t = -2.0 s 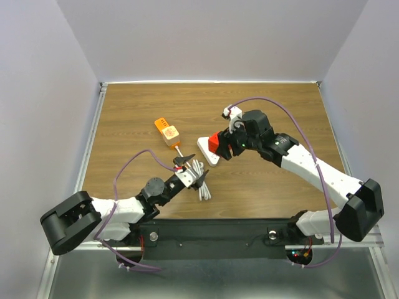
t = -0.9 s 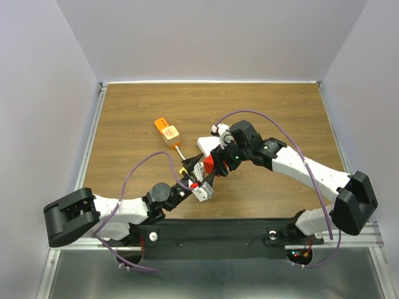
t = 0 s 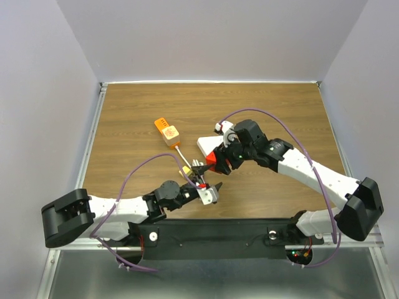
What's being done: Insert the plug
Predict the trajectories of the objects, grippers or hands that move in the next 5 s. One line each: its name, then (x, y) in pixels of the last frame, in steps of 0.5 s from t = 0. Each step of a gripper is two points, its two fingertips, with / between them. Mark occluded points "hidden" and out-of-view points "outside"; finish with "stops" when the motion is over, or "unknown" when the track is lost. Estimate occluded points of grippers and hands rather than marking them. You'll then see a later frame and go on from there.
red cube plug adapter: (214, 161) (214, 163) (216, 163) (218, 163) (219, 163) (218, 164) (215, 169) (210, 174) (206, 175) (204, 175) (203, 175)
robot's left gripper: (214, 164)/(222, 182) (211, 158)/(221, 175) (214, 158)/(224, 174) (216, 157)/(226, 173) (217, 156)/(227, 171) (217, 158)/(229, 173) (212, 162)/(224, 176) (205, 166)/(216, 179) stops
robot's right gripper: (214, 169)/(222, 160) (213, 171)/(220, 161) (215, 170)/(223, 161) (216, 171)/(224, 161) (217, 170)/(224, 161) (218, 170)/(227, 161) (217, 165)/(229, 153) (214, 171)/(227, 161) (208, 173)/(218, 164) (203, 178)/(211, 169) (201, 176)/(207, 170)

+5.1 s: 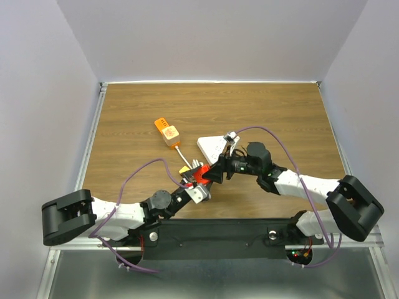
red cube plug adapter: (203, 175) (205, 161) (217, 146) (218, 148) (217, 148) (216, 150) stops
robot's left gripper: (202, 165)/(213, 179) (196, 159)/(210, 173) (190, 157)/(205, 171) (186, 143)/(201, 152) (194, 129)/(208, 136) (195, 132)/(208, 137) (199, 135)/(209, 140) (199, 136)/(209, 141) (198, 135)/(209, 139) stops
robot's right gripper: (201, 176)/(207, 170) (204, 159)/(211, 150) (213, 146)/(223, 138) (212, 151)/(222, 141) (211, 152)/(220, 141) (211, 153)/(218, 142) stops

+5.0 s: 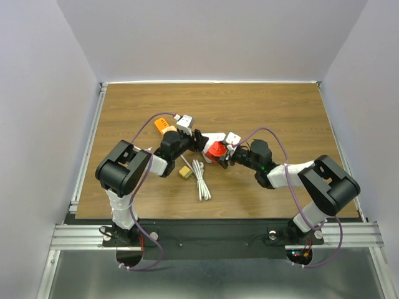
red cube plug adapter: (216, 151) (214, 148) (212, 145) (211, 144) (211, 144) (211, 144) (210, 142) (210, 142) (212, 144) (211, 146) (210, 147)
robot's left gripper: (198, 134)/(208, 138) (198, 134)/(208, 138) (198, 132)/(208, 136) (192, 128)/(203, 132) (188, 126)/(199, 128) (193, 128)/(201, 129) (196, 127)/(200, 128) (196, 127)/(199, 127) (201, 128)/(203, 129) (203, 129)/(205, 129) (205, 130)/(207, 130)
robot's right gripper: (210, 155)/(216, 143) (209, 153)/(215, 140) (208, 149)/(214, 136) (207, 146)/(213, 134) (207, 145)/(214, 134) (208, 145)/(214, 134) (206, 143)/(212, 132) (205, 142)/(212, 131) (208, 144)/(216, 135) (207, 146)/(216, 138) (204, 146)/(215, 140)

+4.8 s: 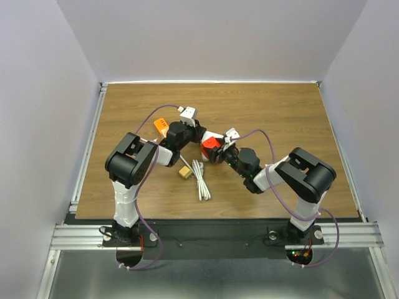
robot's left gripper: (204, 129)/(206, 130) (205, 130)/(208, 131) (206, 131)/(208, 132) (206, 131)/(208, 132) (201, 131)/(203, 132) (201, 130)/(203, 131) (193, 117)/(208, 121) (173, 131)/(190, 133) (177, 148)/(194, 151) (178, 168)/(195, 168) (181, 171)/(198, 169)
robot's right gripper: (205, 147)/(216, 139) (204, 147)/(216, 142) (204, 150)/(216, 145) (201, 150)/(213, 146) (198, 150)/(211, 148) (197, 150)/(210, 147) (199, 147)/(212, 144) (198, 147)/(210, 143) (197, 155)/(214, 146) (212, 150)/(231, 142) (218, 151)/(236, 144)

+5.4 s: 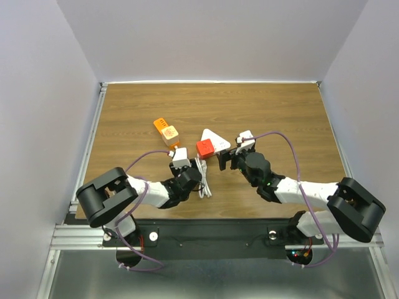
small yellow plug: hidden hidden (193, 172) (202, 175) (205, 178) (205, 179) (207, 173) (214, 161) (233, 146) (245, 143) (243, 145)
robot's left gripper: (185, 169)/(196, 167) (182, 172)/(192, 172) (192, 164)/(201, 170) (203, 167)/(210, 177) (207, 170)/(213, 181) (206, 170)/(212, 180) (206, 165)/(213, 176) (195, 156)/(211, 171) (197, 147)/(218, 148) (201, 146)/(221, 143) (196, 149)/(217, 146)
robot's right gripper: (217, 152)/(236, 144) (216, 152)/(234, 144) (208, 163)/(221, 154) (207, 171)/(217, 162) (203, 177)/(212, 169) (201, 178)/(203, 175) (203, 172)/(205, 170) (212, 158)/(215, 156) (235, 139)/(239, 137) (245, 138)/(249, 137) (243, 140)/(248, 139)

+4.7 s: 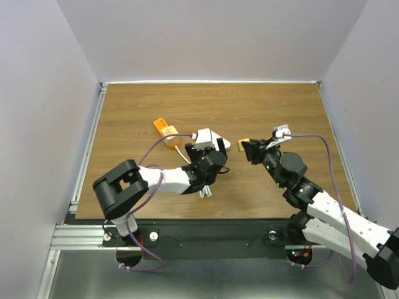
red cube plug adapter: hidden (205, 149) (204, 146) (207, 146) (218, 147) (220, 147) (219, 145) stops
white triangular power strip: (213, 143) (213, 143) (214, 142) (219, 143) (229, 147) stops
small yellow plug: (244, 145) (243, 146) (239, 149) (237, 151) (237, 150) (237, 150) hidden hidden hidden hidden hidden
robot's left gripper: (199, 147)/(219, 144) (196, 150)/(216, 147) (197, 147)/(211, 147) (199, 144)/(212, 150) (213, 140)/(223, 151) (213, 141)/(221, 152) (209, 134)/(221, 150) (202, 121)/(215, 138) stops
robot's right gripper: (244, 140)/(249, 138) (242, 141)/(247, 139) (240, 143)/(244, 141) (236, 147)/(241, 145) (234, 148)/(238, 146) stops

